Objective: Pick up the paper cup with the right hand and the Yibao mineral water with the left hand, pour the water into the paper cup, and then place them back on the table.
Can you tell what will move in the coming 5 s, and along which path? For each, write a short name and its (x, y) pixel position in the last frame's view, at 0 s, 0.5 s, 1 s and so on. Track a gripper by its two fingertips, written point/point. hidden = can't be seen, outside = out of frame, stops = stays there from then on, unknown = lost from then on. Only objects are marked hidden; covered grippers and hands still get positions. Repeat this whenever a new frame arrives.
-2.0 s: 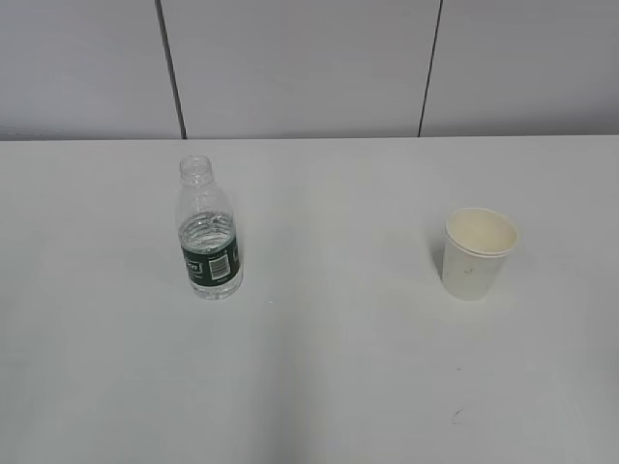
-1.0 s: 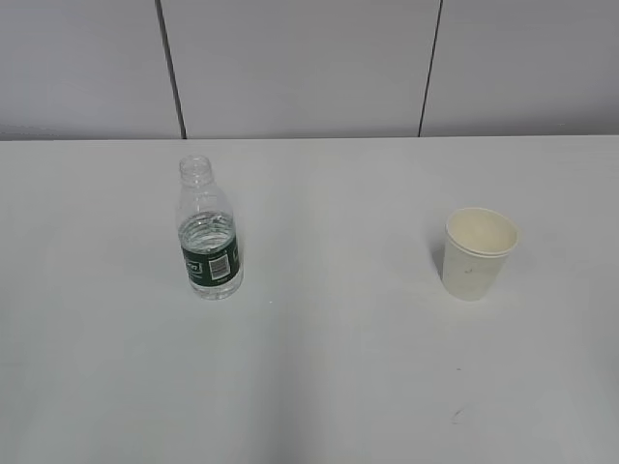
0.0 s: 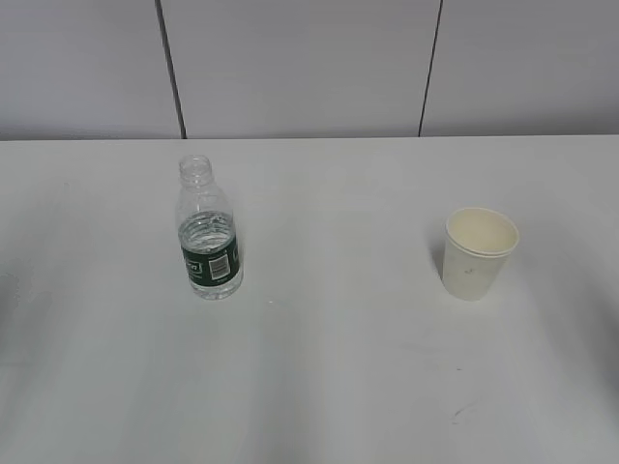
robot's left gripper: outside outside outside/(5, 200) outside/(27, 208) outside/(27, 212) outside/(27, 212) (8, 197)/(40, 207) (13, 198)/(46, 207) (13, 193)/(45, 202) (13, 193)/(45, 203) (20, 204)/(52, 214)
robot's right gripper: outside outside (585, 223)/outside (521, 285)/(565, 279) (518, 297)/(561, 291) (511, 297)/(567, 289) (501, 278)/(557, 267) (480, 279)/(532, 270) (454, 269)/(501, 258) (438, 265)/(481, 252) (440, 264)/(477, 253)

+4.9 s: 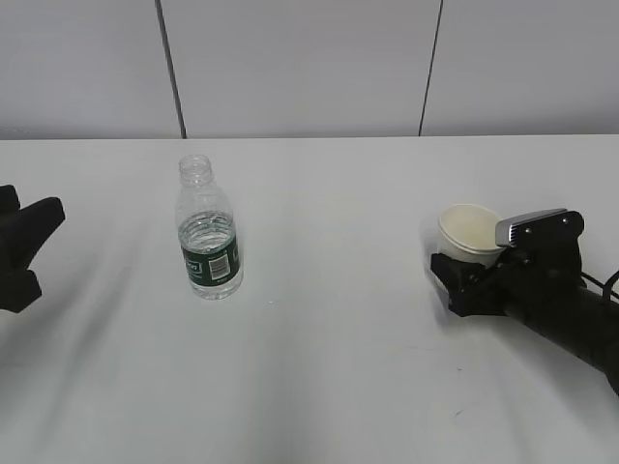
clear water bottle with green label: (208, 233) (208, 233) (208, 233) (208, 233) (208, 233) (202, 228) (205, 215) (204, 204) (200, 198) (190, 193) (174, 191)
white paper cup: (469, 250) (459, 254) (458, 254) (456, 255) (454, 255) (443, 258) (431, 263) (405, 267) (379, 265) (356, 256) (315, 255)
robot's left gripper: (16, 200)/(48, 210) (65, 243)/(109, 261) (116, 257)/(154, 277) (177, 234)/(212, 254) (208, 224)/(242, 242) (210, 225)/(233, 236) (216, 217)/(238, 230) (215, 199)/(238, 215) (211, 204)/(234, 221) (199, 193)/(222, 212) (180, 197)/(202, 220)
robot's right gripper: (440, 265)/(478, 253) (432, 269)/(467, 256) (431, 269)/(467, 256) (429, 270)/(464, 256) (426, 270)/(461, 256) (418, 274)/(451, 257) (403, 279)/(433, 259) (379, 282)/(407, 259) (347, 284)/(373, 259) (332, 276)/(354, 251) (292, 274)/(312, 247)

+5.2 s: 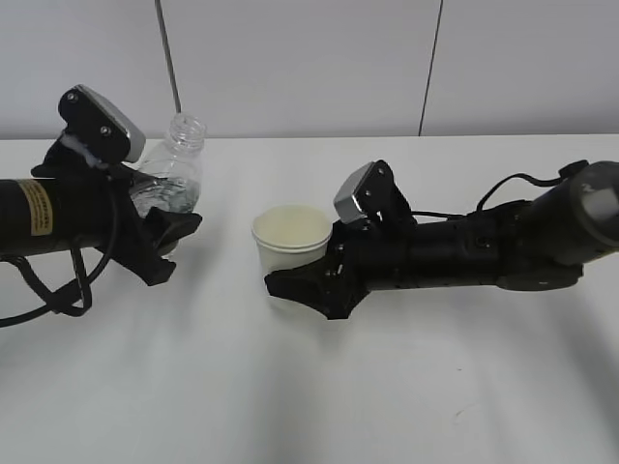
clear water bottle with green label: (166, 191) (156, 186) (159, 176) (158, 176) (152, 174) (150, 170) (148, 163) (147, 156) (146, 150) (154, 151) (157, 154)
white paper cup: (293, 256) (280, 253) (282, 253) (283, 253) (283, 251) (272, 243) (267, 245) stops
robot's left gripper: (170, 193)/(192, 217) (164, 182)/(183, 212) (163, 162)/(177, 193) (161, 163)/(171, 196) (155, 158)/(164, 191) (153, 153)/(160, 187) (151, 148)/(156, 182) (151, 141)/(154, 175) (151, 134)/(152, 169) (159, 143)/(158, 177) (160, 141)/(158, 175)
robot's right gripper: (276, 281)/(295, 251) (265, 277)/(284, 247) (270, 278)/(289, 248) (270, 277)/(290, 247) (270, 274)/(289, 245) (258, 268)/(278, 238) (253, 270)/(273, 239) stops

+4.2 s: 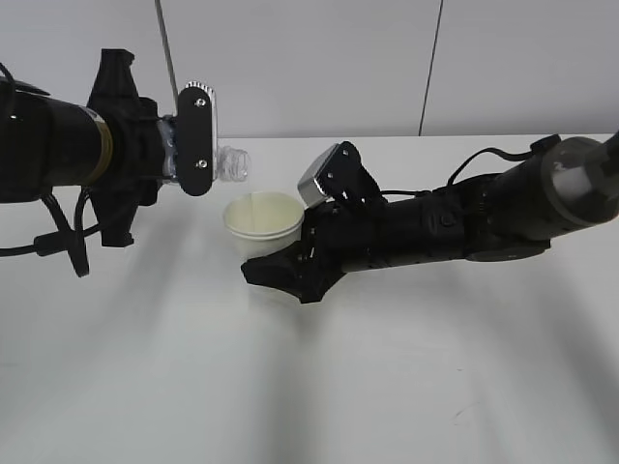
clear water bottle with green label: (153, 150) (155, 152) (158, 155) (160, 157) (159, 156) (159, 155) (158, 154) (157, 154) (159, 156) (164, 158) (172, 161)
robot's left gripper: (158, 135)/(158, 169) (159, 142)/(158, 176) (160, 139)/(158, 173) (160, 138)/(158, 172) (160, 135)/(157, 169) (159, 133)/(155, 167) (158, 133)/(155, 166) (158, 133)/(154, 166) (158, 138)/(158, 171) (162, 159)/(176, 189) (176, 165)/(198, 189)

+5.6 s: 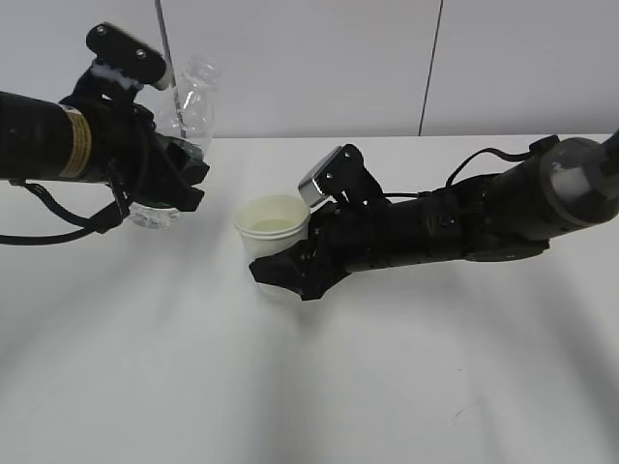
clear water bottle with green label: (173, 150) (151, 137) (148, 145) (160, 168) (168, 185) stops
white paper cup: (274, 246) (276, 230) (295, 210) (327, 187) (366, 176) (417, 188) (442, 189) (448, 205) (448, 208) stops
robot's left gripper: (175, 152)/(198, 168) (147, 131)/(168, 142) (168, 160)/(187, 169) (175, 180)/(193, 188) stops
robot's right gripper: (260, 269)/(282, 240) (261, 248)/(285, 221) (268, 227)/(294, 203) (299, 203)/(326, 183) (346, 192)/(373, 177) (393, 206)/(422, 193) (421, 199)/(455, 190) (423, 218)/(457, 212) (423, 217)/(457, 212) (421, 217)/(459, 211) (421, 224)/(461, 218)

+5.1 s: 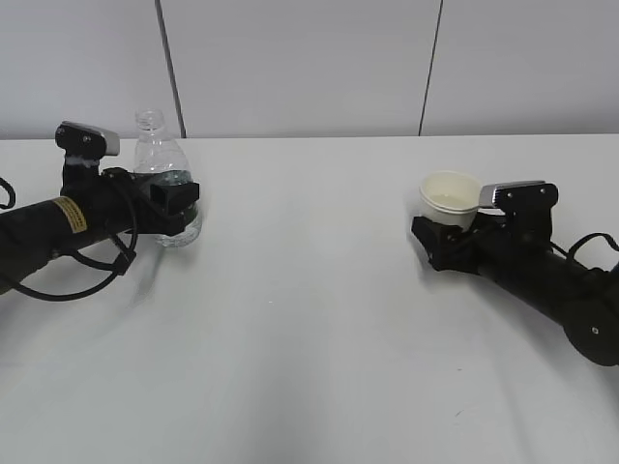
robot's left gripper: (176, 183)/(194, 190) (176, 183)/(194, 190) (175, 183)/(194, 190) (173, 181)/(191, 188) (172, 181)/(191, 187) (172, 181)/(191, 188) (171, 181)/(189, 187) (171, 181)/(189, 187) (170, 179)/(194, 187) (168, 167)/(196, 176) (161, 134)/(190, 145)
robot's right gripper: (422, 226)/(461, 220) (423, 229)/(462, 223) (425, 231)/(466, 225) (426, 235)/(467, 229) (429, 246)/(469, 240) (435, 245)/(475, 239) (447, 254)/(488, 248) (471, 246)/(516, 240) (476, 233)/(522, 227) (476, 233)/(522, 227) (481, 214)/(528, 205)

